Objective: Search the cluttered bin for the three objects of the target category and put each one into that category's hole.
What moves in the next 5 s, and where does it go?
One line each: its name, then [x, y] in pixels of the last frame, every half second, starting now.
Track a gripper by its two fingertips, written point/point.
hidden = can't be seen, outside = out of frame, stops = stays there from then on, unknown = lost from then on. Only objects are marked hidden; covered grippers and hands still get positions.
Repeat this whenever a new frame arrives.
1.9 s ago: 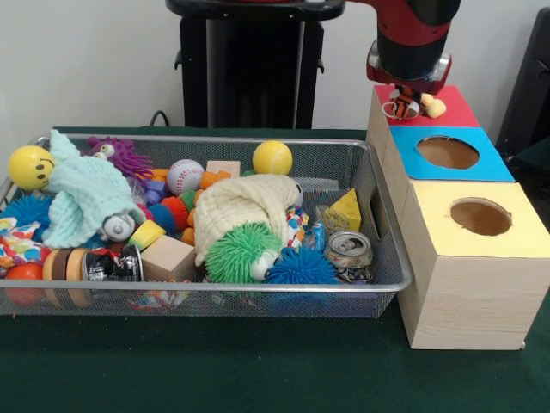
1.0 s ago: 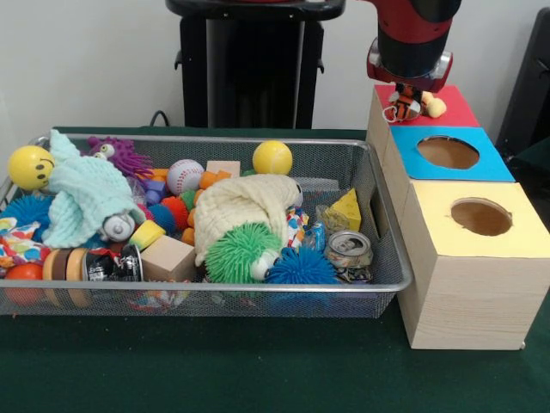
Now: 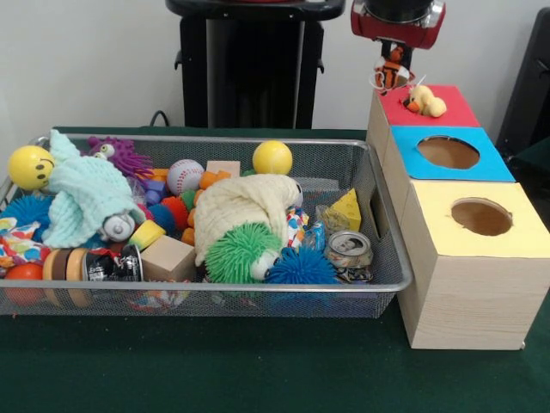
orange striped tiger plush: [393, 70] [397, 65] [414, 69] [421, 79] [411, 99] [409, 104] [419, 96] [433, 78] [435, 74] [429, 83] [424, 94]
gripper: [389, 76]/[386, 75] [395, 71]/[393, 70] [415, 72]/[413, 72] [421, 84]/[419, 83] [407, 107]/[405, 107] [408, 109]/[405, 108] [414, 100]/[411, 99] [435, 75]/[433, 74] [432, 78]/[429, 77] [423, 83]/[421, 83] [424, 93]/[422, 92]

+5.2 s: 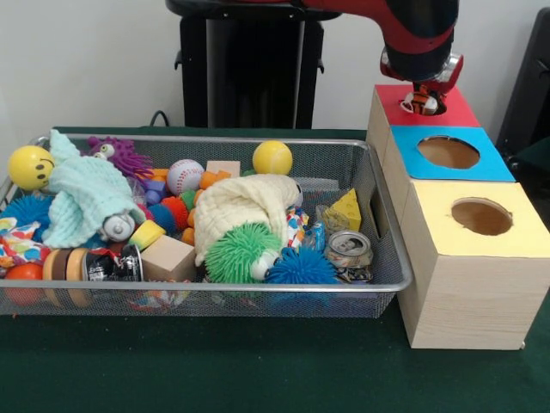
gripper: [422, 99]/[420, 98] [421, 101]/[419, 101] [424, 102]/[417, 100] [432, 105]/[407, 99] [432, 102]/[407, 96] [431, 76]/[405, 70] [435, 49]/[408, 43] [422, 52]/[411, 50] [410, 73]/[410, 73] [405, 99]/[405, 99] [410, 118]/[410, 118]

